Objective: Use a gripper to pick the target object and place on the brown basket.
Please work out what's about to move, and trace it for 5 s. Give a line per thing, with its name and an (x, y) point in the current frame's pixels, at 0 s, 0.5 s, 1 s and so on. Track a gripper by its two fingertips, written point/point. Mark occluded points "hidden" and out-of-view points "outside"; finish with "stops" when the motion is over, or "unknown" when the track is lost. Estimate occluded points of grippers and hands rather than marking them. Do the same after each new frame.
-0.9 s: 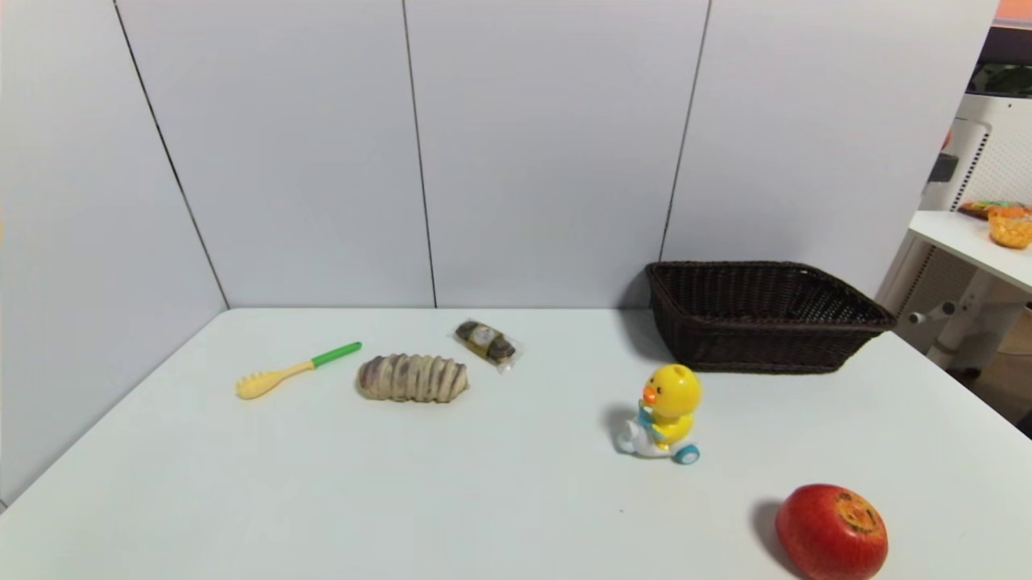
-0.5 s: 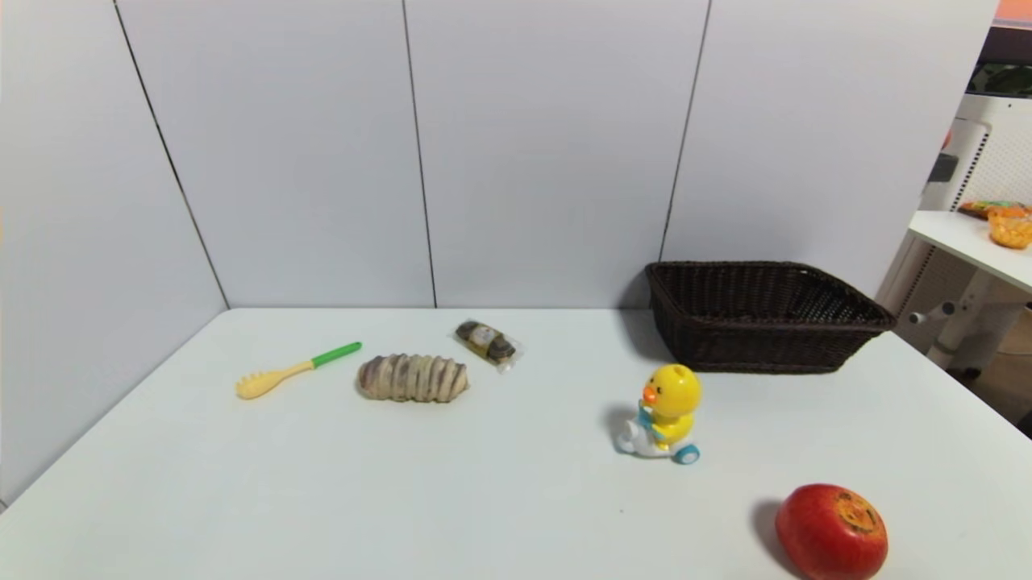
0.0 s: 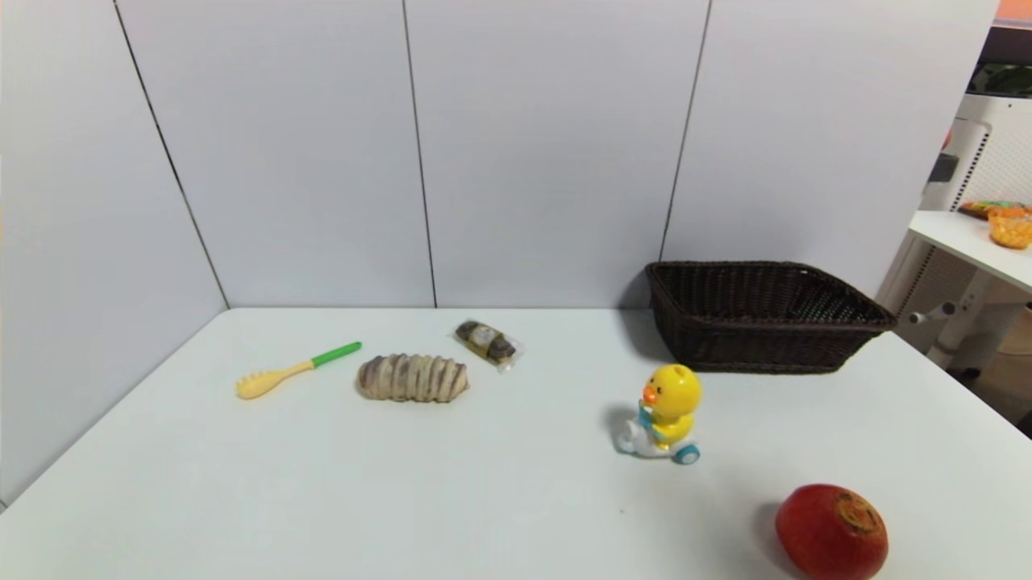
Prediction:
robot's right gripper: outside (807, 211)/(850, 183) (737, 346)/(731, 291) (689, 381)/(687, 329) (666, 395)/(669, 344) (662, 421)/(664, 363) (657, 434)/(659, 378) (644, 432)/(646, 376) (637, 438)/(639, 381) (636, 436)/(637, 386) (635, 423)/(635, 398)

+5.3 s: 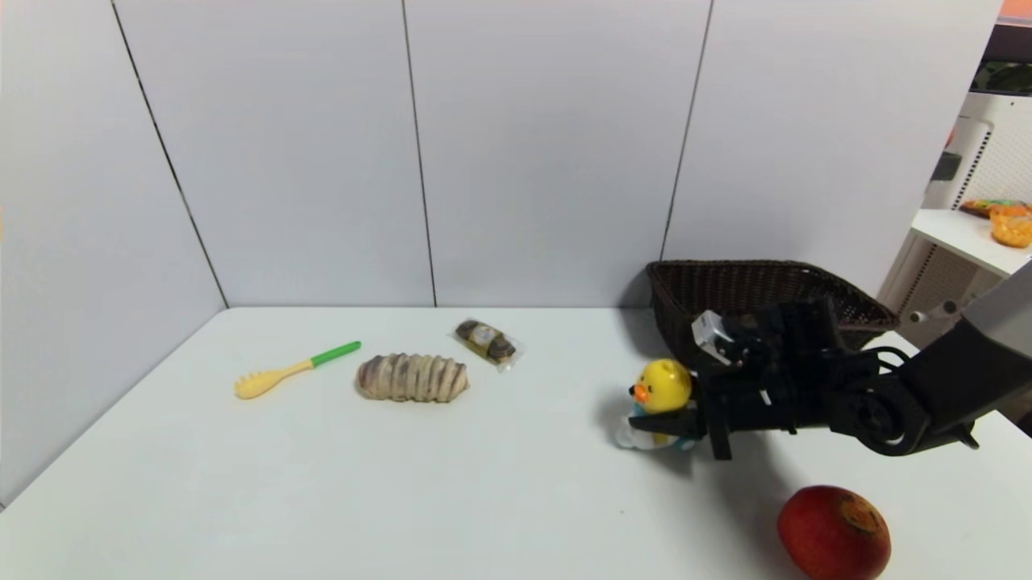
yellow duck toy on scooter: (658, 409) (686, 333) (779, 204) (768, 223) (735, 259) (720, 300) stops
robot's right gripper: (636, 420)/(637, 395) (673, 335)/(674, 326) (775, 196)/(780, 190) (756, 221)/(761, 216) (725, 255)/(731, 250) (725, 248)/(741, 233) (796, 168)/(817, 151) (932, 260)/(992, 228) (1010, 532)/outside outside outside

